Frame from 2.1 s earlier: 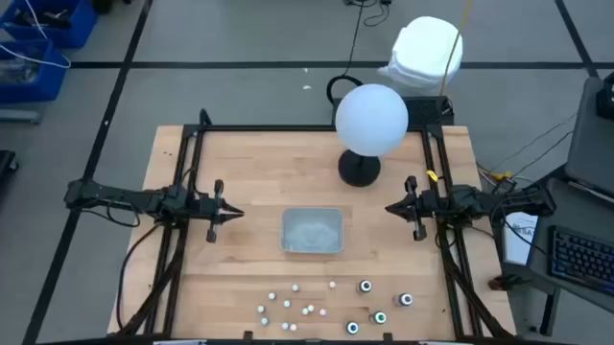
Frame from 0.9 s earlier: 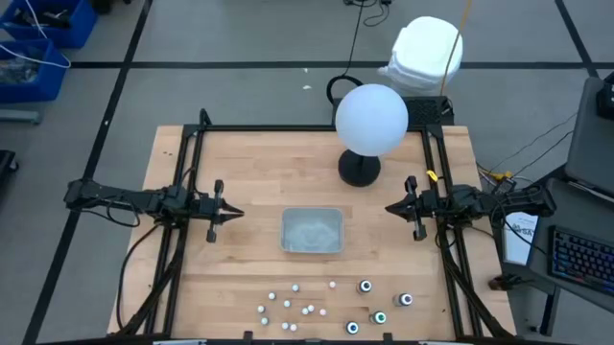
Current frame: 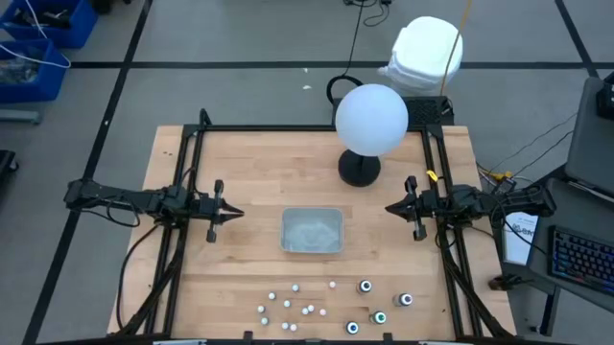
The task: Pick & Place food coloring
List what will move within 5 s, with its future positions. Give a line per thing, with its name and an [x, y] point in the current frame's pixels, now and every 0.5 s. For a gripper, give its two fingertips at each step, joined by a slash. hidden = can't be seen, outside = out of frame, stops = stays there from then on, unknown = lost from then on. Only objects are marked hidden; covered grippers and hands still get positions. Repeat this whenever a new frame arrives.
robot's left gripper: [245, 213]/[245, 215] [245, 213]/[245, 215] [245, 213]/[245, 215] [245, 213]/[245, 215] [245, 213]/[245, 215] [245, 213]/[245, 215] [245, 213]/[245, 215] [243, 207]/[242, 209] [245, 204]/[245, 206] [244, 195]/[244, 197] [244, 195]/[245, 197]
robot's right gripper: [383, 211]/[383, 211] [383, 211]/[383, 211] [383, 211]/[383, 211] [383, 211]/[383, 211] [383, 211]/[383, 211] [383, 211]/[383, 211] [383, 211]/[383, 211] [384, 211]/[384, 211] [385, 209]/[385, 209] [387, 199]/[387, 199] [384, 219]/[384, 219]

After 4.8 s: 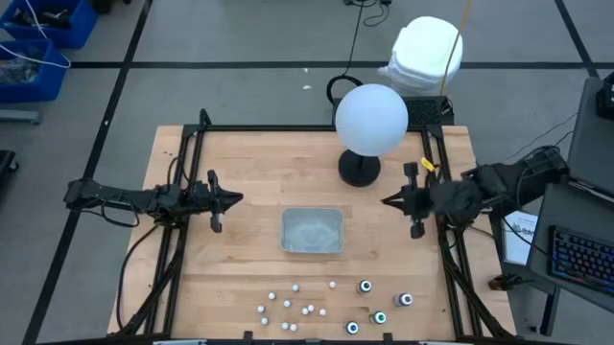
purple food coloring bottle: [403, 300] [403, 300] [403, 300] [403, 300] [403, 300] [403, 300] [403, 300] [401, 298] [399, 299] [385, 284] [364, 258]
robot's right gripper: [382, 201]/[382, 201] [398, 240]/[398, 240] [408, 274]/[407, 269] [410, 304]/[406, 287] [414, 314]/[410, 295] [408, 307]/[406, 289] [404, 308]/[401, 290] [404, 303]/[402, 290] [402, 306]/[400, 295] [399, 294]/[397, 284] [392, 262]/[390, 251]

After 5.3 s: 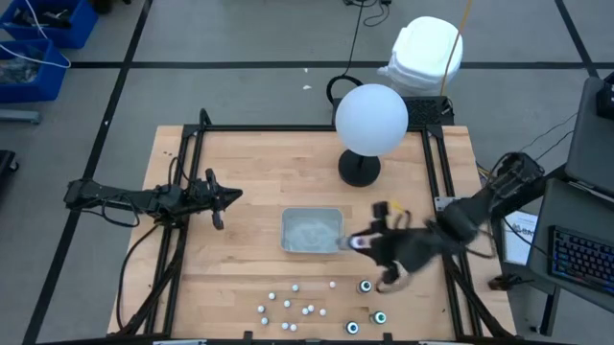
purple food coloring bottle: [351, 242] [317, 225] [294, 214] hidden hidden [291, 219] stops
robot's right gripper: [353, 245]/[351, 234] [302, 225]/[300, 216] [292, 222]/[291, 213] [292, 225]/[291, 216] [292, 223]/[291, 213] [286, 226]/[283, 209] [329, 227]/[327, 204] [384, 287]/[376, 263] [372, 289]/[365, 268] [370, 291]/[361, 272] [367, 298]/[358, 280]

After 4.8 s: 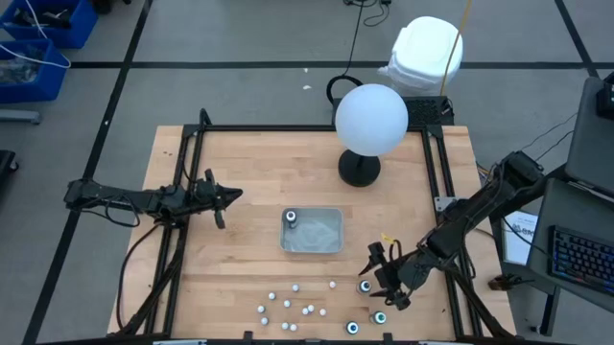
black food coloring bottle: [364, 287] [364, 287] [364, 287] [352, 276] [332, 257] [311, 242] [291, 233] hidden hidden hidden [292, 230]
robot's right gripper: [368, 296]/[359, 277] [365, 298]/[357, 279] [362, 294]/[356, 281] [362, 292]/[359, 284] [342, 270]/[339, 261] [297, 246]/[295, 238] [286, 233]/[286, 225] [286, 236]/[285, 229] [286, 237]/[285, 228] [283, 237]/[282, 222] [283, 234]/[282, 218]

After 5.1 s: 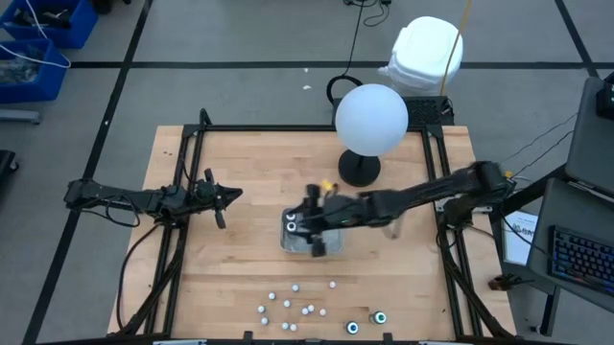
robot's left gripper: [243, 190]/[244, 192] [243, 190]/[244, 192] [243, 190]/[244, 192] [243, 188]/[243, 190] [253, 182]/[254, 184] [320, 215]/[321, 217] [358, 276]/[358, 279] [360, 298]/[360, 314] [359, 316]/[358, 342] stops
robot's right gripper: [289, 232]/[288, 215] [366, 237]/[366, 236] [391, 224]/[391, 224] stops

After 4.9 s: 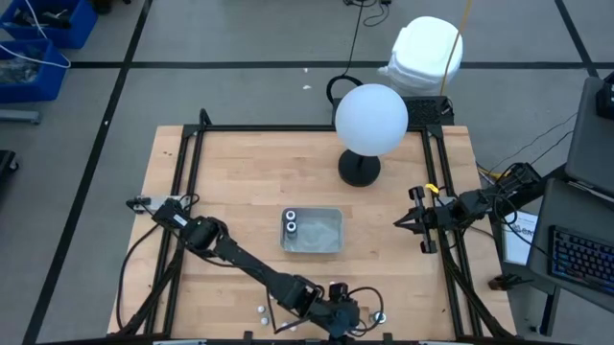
blue food coloring bottle: hidden hidden [352, 329] [340, 294] [326, 258] hidden [307, 222] stops
robot's left gripper: [357, 318]/[355, 341] [358, 320]/[356, 340] [359, 329]/[357, 341] [360, 318]/[358, 328] [329, 238]/[331, 249] [328, 223]/[330, 232] [314, 213]/[316, 222] [311, 210]/[313, 218] [312, 215]/[313, 222] [308, 210]/[311, 222] [320, 211]/[322, 227]

